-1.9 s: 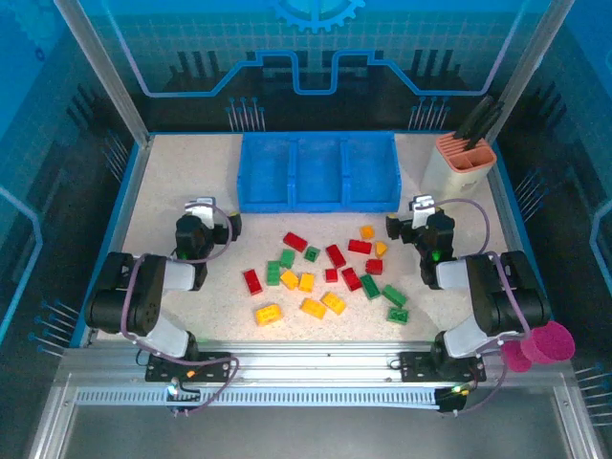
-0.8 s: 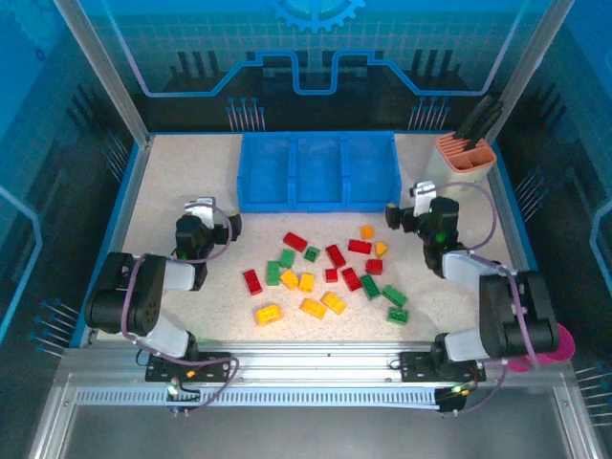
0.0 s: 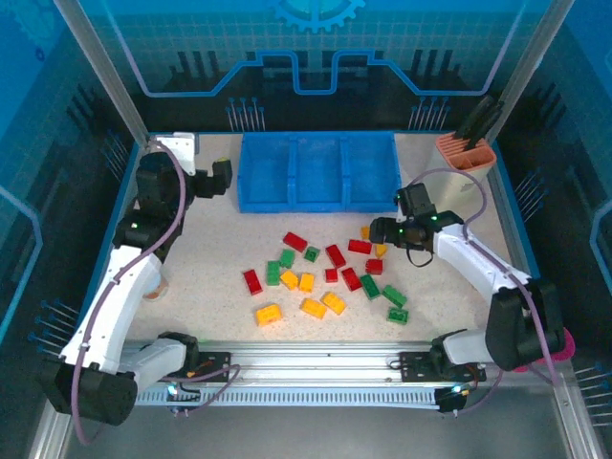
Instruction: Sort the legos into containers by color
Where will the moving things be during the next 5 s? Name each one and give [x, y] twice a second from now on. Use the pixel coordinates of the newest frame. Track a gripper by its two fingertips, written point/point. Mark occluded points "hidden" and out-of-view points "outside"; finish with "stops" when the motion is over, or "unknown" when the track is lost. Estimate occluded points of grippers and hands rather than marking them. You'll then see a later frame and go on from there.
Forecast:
small yellow lego brick: [381, 249] hidden hidden hidden hidden hidden hidden [354, 186] stops
robot's left gripper: [182, 158]/[222, 161] [187, 170]/[226, 174] [188, 172]/[227, 176] [188, 172]/[227, 176] [191, 174]/[229, 178] [198, 175]/[235, 180] [202, 172]/[238, 173] [210, 171]/[244, 175] [212, 175]/[245, 178] stops
robot's right gripper: [376, 234]/[403, 238] [377, 251]/[400, 253] [376, 251]/[394, 252] [381, 251]/[391, 250] [376, 230]/[386, 230] [360, 183]/[369, 182] [355, 181]/[365, 179] [356, 181]/[370, 179] [364, 214]/[378, 212] [359, 229]/[377, 226] [359, 234]/[375, 231]

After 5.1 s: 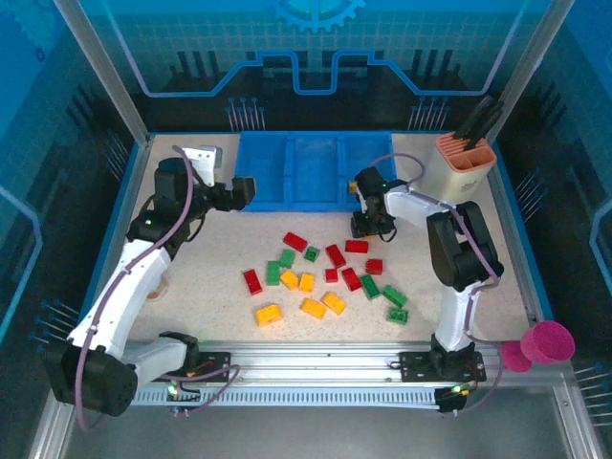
small yellow lego brick: [367, 232] [368, 227] hidden hidden hidden [362, 165] [362, 165] [362, 165] [362, 165] [362, 165] hidden
robot's left gripper: [217, 177]/[250, 181] [217, 177]/[250, 181] [214, 177]/[248, 180] [209, 177]/[244, 181] [207, 177]/[243, 181] [204, 174]/[240, 180] [204, 183]/[240, 189] [203, 188]/[239, 195] [203, 191]/[239, 198] [203, 193]/[239, 200] [199, 196]/[235, 204]
robot's right gripper: [359, 234]/[374, 232] [363, 229]/[373, 227] [363, 171]/[373, 170] [362, 168]/[373, 167] [360, 169]/[372, 168] [376, 220]/[392, 217] [389, 294]/[410, 294] [388, 296]/[409, 295] [389, 299]/[403, 298] [384, 273]/[393, 272] [330, 182]/[337, 180]

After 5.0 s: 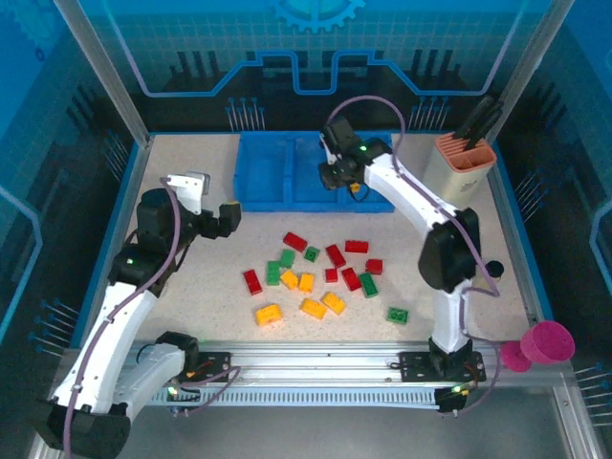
robot's left gripper: [199, 196]/[235, 204] [196, 202]/[232, 209] [195, 200]/[232, 207] [199, 196]/[236, 203] [205, 189]/[240, 198] [205, 189]/[240, 198] [204, 189]/[239, 198] [195, 188]/[232, 193] [183, 185]/[223, 188] [186, 190]/[224, 193] [185, 190]/[224, 193]
robot's right gripper: [328, 181]/[336, 179] [312, 185]/[320, 182] [311, 189]/[322, 184] [362, 247]/[381, 244] [400, 307]/[421, 314] [389, 311]/[413, 318] [385, 313]/[407, 319] [385, 312]/[401, 315] [337, 231]/[353, 230] [305, 180]/[319, 176] [312, 177]/[324, 174]

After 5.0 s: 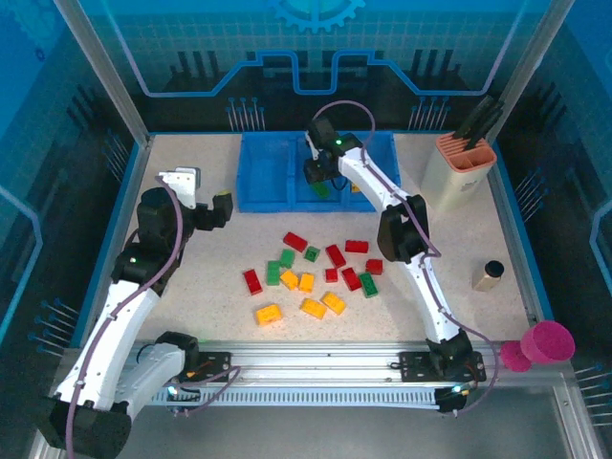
robot's left gripper: [185, 190]/[224, 193] [186, 189]/[225, 194] [184, 188]/[224, 193] [188, 189]/[227, 195] [193, 191]/[232, 199] [193, 193]/[231, 201] [194, 194]/[232, 201] [195, 192]/[233, 199] [195, 190]/[233, 198] [196, 194]/[234, 202] [196, 195]/[233, 203]
robot's right gripper: [312, 177]/[324, 174] [307, 175]/[322, 171] [303, 170]/[318, 165] [347, 237]/[366, 230] [368, 281]/[390, 276] [360, 291]/[381, 283] [359, 296]/[379, 289] [361, 295]/[372, 292] [355, 258]/[365, 255] [318, 192]/[327, 188] [310, 188]/[320, 183]

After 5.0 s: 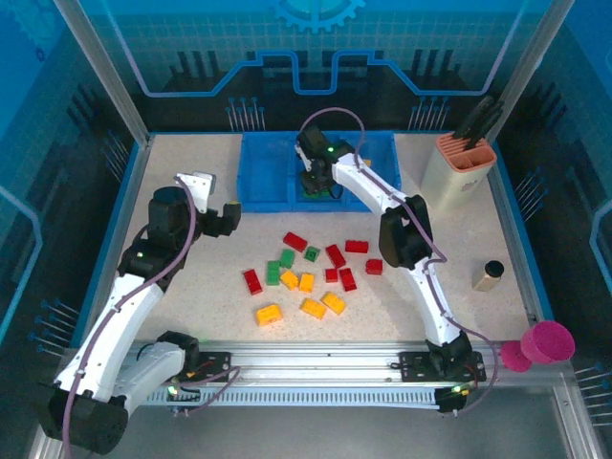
robot's left gripper: [196, 195]/[233, 203] [197, 195]/[234, 204] [201, 195]/[238, 205] [204, 195]/[240, 206] [203, 195]/[240, 206] [202, 195]/[239, 206] [201, 195]/[238, 206] [198, 194]/[235, 208] [196, 198]/[233, 210] [200, 204]/[237, 216] [195, 225]/[231, 224]
robot's right gripper: [310, 188]/[320, 183] [307, 190]/[320, 184] [347, 228]/[366, 223] [368, 257]/[396, 257] [360, 263]/[388, 264] [365, 268]/[382, 268] [342, 215]/[356, 213] [278, 181]/[289, 174] [259, 187]/[269, 179] [258, 191]/[269, 181] [255, 190]/[267, 180]

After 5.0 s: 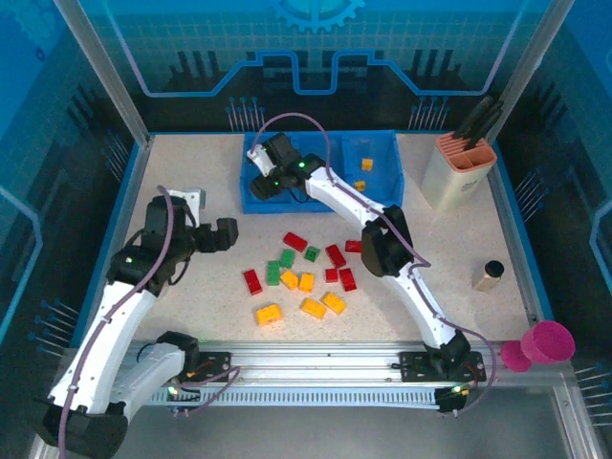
long red lego brick: [252, 281] [252, 281] [252, 281] [250, 283] [251, 262] [263, 212] [269, 194] [274, 175] [279, 167] stops
robot's left gripper: [195, 226]/[231, 225] [224, 287]/[251, 276] [234, 287]/[255, 273] [240, 289]/[259, 279] [242, 287]/[252, 283] [259, 205]/[268, 202] [264, 182]/[273, 180] [267, 172]/[277, 168] [264, 167]/[283, 161] [257, 158]/[277, 152] [247, 187]/[267, 182]
robot's right gripper: [255, 190]/[267, 179] [262, 173]/[276, 161] [301, 199]/[317, 189] [306, 199]/[322, 190] [308, 202]/[325, 193] [336, 229]/[355, 221] [343, 235]/[364, 224] [345, 246]/[365, 234] [345, 252]/[363, 242] [353, 256]/[362, 251] [345, 239]/[351, 235]

